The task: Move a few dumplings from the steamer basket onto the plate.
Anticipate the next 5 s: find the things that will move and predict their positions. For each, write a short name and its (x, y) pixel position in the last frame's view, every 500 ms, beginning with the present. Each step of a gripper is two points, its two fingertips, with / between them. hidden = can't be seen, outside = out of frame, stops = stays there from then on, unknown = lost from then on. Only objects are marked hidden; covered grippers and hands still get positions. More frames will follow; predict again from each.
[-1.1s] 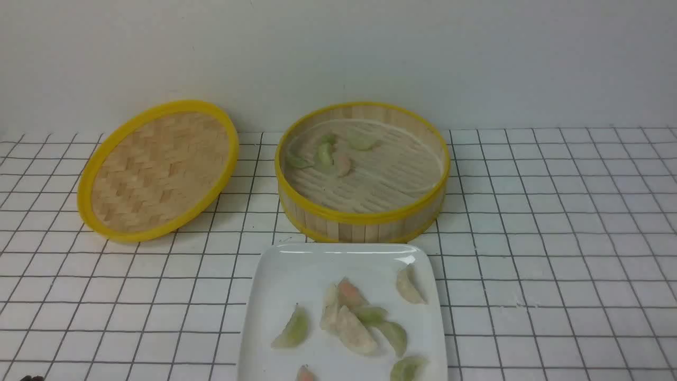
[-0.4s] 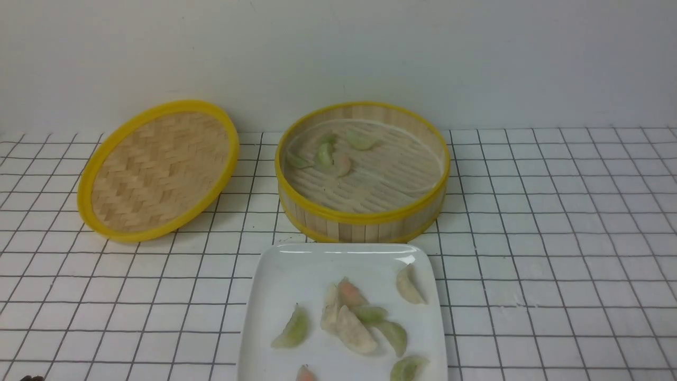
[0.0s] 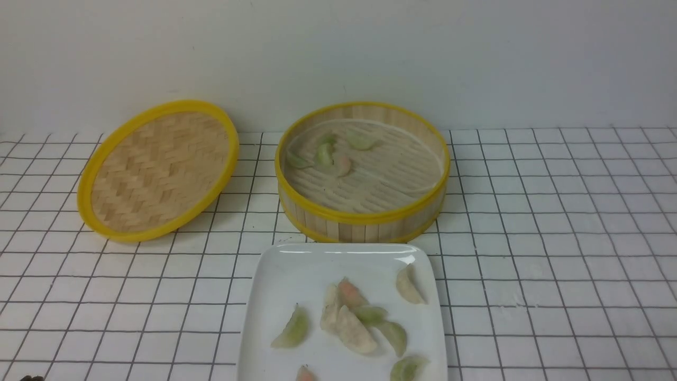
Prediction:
green dumpling: (325, 156) (325, 156) (325, 156) (325, 156) (325, 156) (324, 156) (319, 146) (306, 147) (296, 203) (293, 292) (293, 297)
robot's left gripper: outside outside (73, 185)/(73, 185) (226, 175)/(226, 175) (303, 125)/(304, 125) (309, 141)/(333, 148) (316, 155)/(327, 158) (303, 59)/(315, 62) (281, 263)/(292, 267) (294, 252)/(319, 261) (330, 137)/(354, 142)

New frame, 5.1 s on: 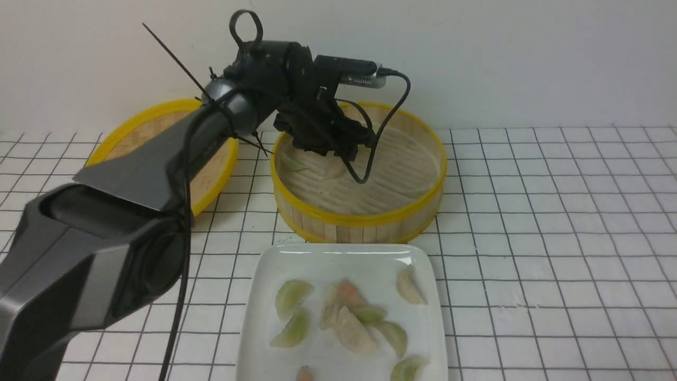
pale pink dumpling: (334, 167) hidden (337, 164) (380, 286) (402, 311) stops
robot's left gripper: (331, 147)/(354, 152) (316, 165)/(326, 169) (345, 142)/(359, 146) (369, 263)/(384, 271) (362, 216)/(376, 223) (317, 92)/(317, 92) (200, 139)/(200, 139) outside (40, 380)/(40, 380) outside outside

